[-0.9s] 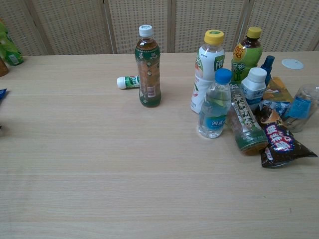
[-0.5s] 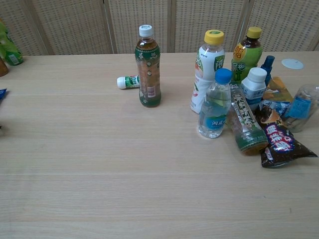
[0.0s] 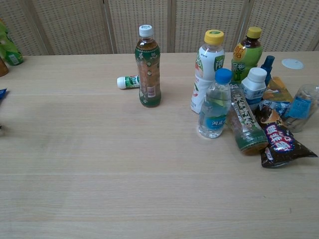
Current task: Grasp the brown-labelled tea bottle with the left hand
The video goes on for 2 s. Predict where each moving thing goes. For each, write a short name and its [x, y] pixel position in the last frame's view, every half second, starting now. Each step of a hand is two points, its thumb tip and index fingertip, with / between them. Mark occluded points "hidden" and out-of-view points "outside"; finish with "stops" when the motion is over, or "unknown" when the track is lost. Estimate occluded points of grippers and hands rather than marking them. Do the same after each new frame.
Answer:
brown-labelled tea bottle with white cap: [149, 69] [149, 69] [149, 69] [150, 72] [135, 44]
left robot hand: outside [98, 78]/[100, 43] [136, 73]/[134, 43] [157, 70]/[150, 51] [145, 35]/[134, 19]

